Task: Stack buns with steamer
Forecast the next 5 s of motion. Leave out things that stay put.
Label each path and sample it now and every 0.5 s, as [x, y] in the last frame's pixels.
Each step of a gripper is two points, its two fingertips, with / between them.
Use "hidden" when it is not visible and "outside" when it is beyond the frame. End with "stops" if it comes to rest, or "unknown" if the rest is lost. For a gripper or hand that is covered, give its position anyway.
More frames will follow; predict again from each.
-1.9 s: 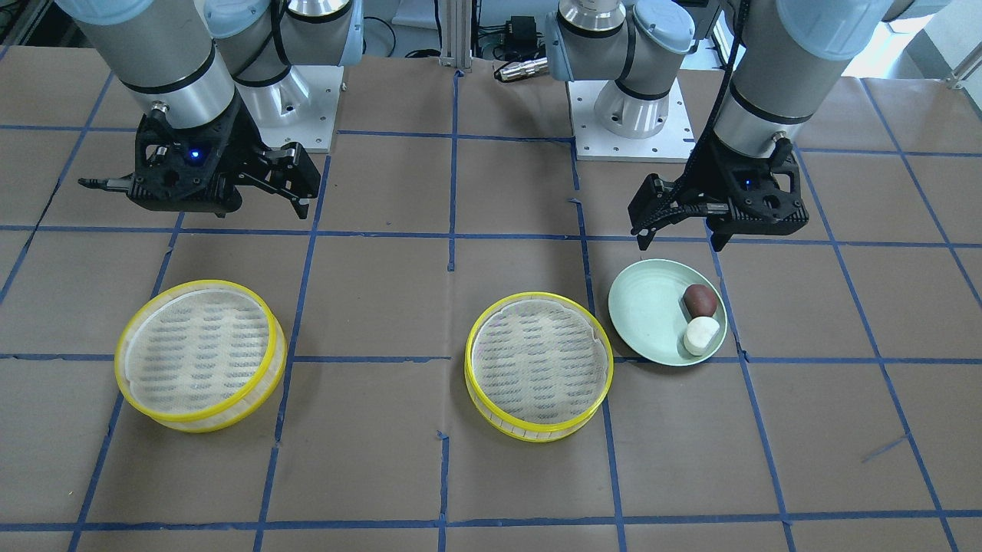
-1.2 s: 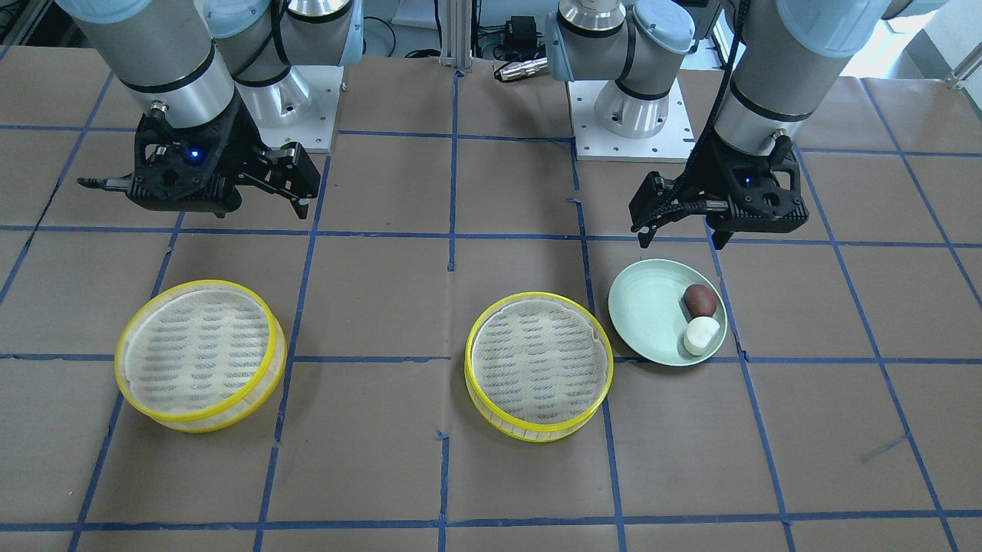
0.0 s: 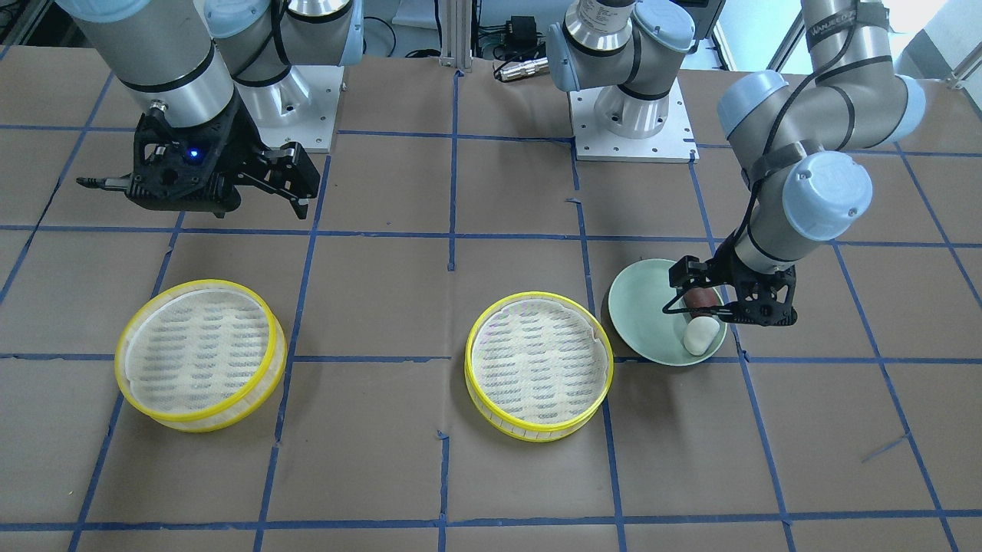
yellow-rimmed steamer tray: [201, 354] [201, 354] [201, 354] [201, 354] [201, 354] [201, 354] [196, 357] [191, 360] [195, 362] [296, 348] [397, 333]
white bun: [701, 334] [700, 337] [699, 339] hidden hidden hidden hidden hidden [536, 353] [521, 369] [507, 385]
robot's left gripper: [737, 293]/[680, 290] [735, 312]/[680, 309] [726, 332]/[677, 329] [716, 340]/[687, 339] [714, 339]/[692, 339] [704, 321]/[696, 321] [622, 313]/[616, 313] [552, 343]/[547, 342] [564, 351]/[526, 350] [575, 347]/[516, 346] [627, 353]/[565, 348]
robot's right gripper: [297, 214]/[223, 212] [286, 215]/[211, 212] [232, 225]/[158, 216] [179, 249]/[113, 231] [180, 280]/[118, 264] [160, 322]/[97, 315] [150, 359]/[98, 357] [128, 365]/[118, 365] [110, 362]/[104, 362] [254, 328]/[248, 327] [355, 310]/[349, 309]

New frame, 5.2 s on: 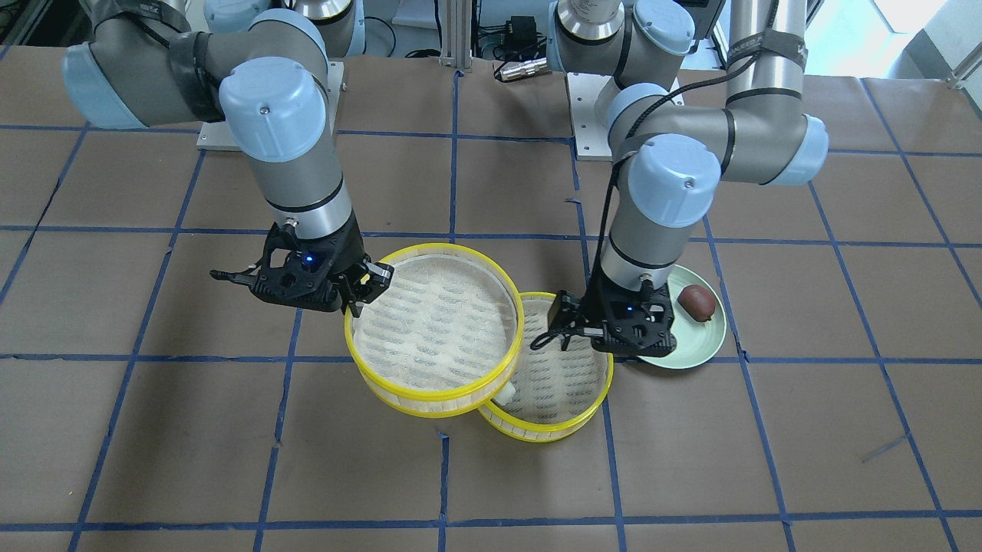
yellow-rimmed steamer tray: [434, 328] [490, 330] [545, 331] [551, 333] [545, 336] [545, 339] [546, 342] stops
brown bun: [700, 301] [700, 301] [700, 301] [698, 301] [695, 302] [700, 297] [706, 291] [699, 286] [680, 283] [668, 287] [656, 290]
robot's left gripper: [665, 354]/[603, 348] [714, 330]/[659, 322] [721, 311]/[671, 306] [712, 307]/[671, 304] [698, 310]/[691, 310] [732, 298]/[727, 298] [724, 290]/[719, 290] [705, 289]/[700, 289] [687, 288]/[683, 288] [682, 293]/[678, 293] [671, 296]/[666, 296]
robot's right gripper: [367, 308]/[361, 307] [444, 315]/[438, 314] [478, 315]/[472, 315] [472, 321]/[467, 321] [465, 325]/[459, 325] [468, 332]/[462, 331] [469, 335]/[463, 335] [470, 338]/[464, 338] [472, 341]/[461, 340] [466, 344]/[454, 344] [449, 321]/[397, 319]

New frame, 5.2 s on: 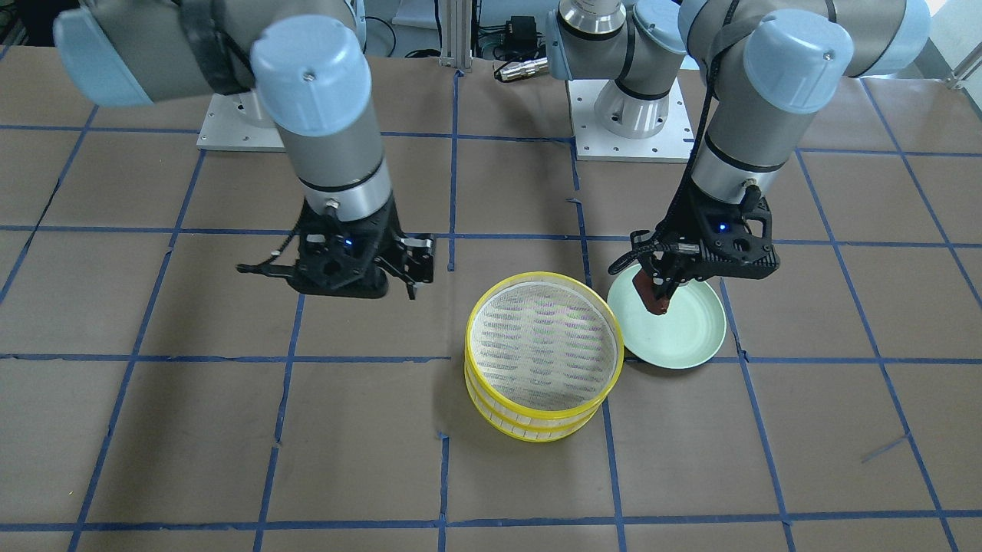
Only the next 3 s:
brown bun: [652, 291] [630, 312] [608, 333] [586, 354] stops
robot's left gripper: [661, 296]/[657, 296] [614, 303]/[611, 303] [575, 330]/[552, 332] [601, 324]/[537, 327] [688, 295]/[620, 292] [736, 218]/[665, 213] [733, 208]/[662, 203]
robot's right gripper: [409, 293]/[354, 290] [319, 192]/[261, 188] [312, 166]/[252, 163] [297, 176]/[223, 173] [301, 177]/[222, 174] [306, 181]/[227, 180] [304, 183]/[225, 181]

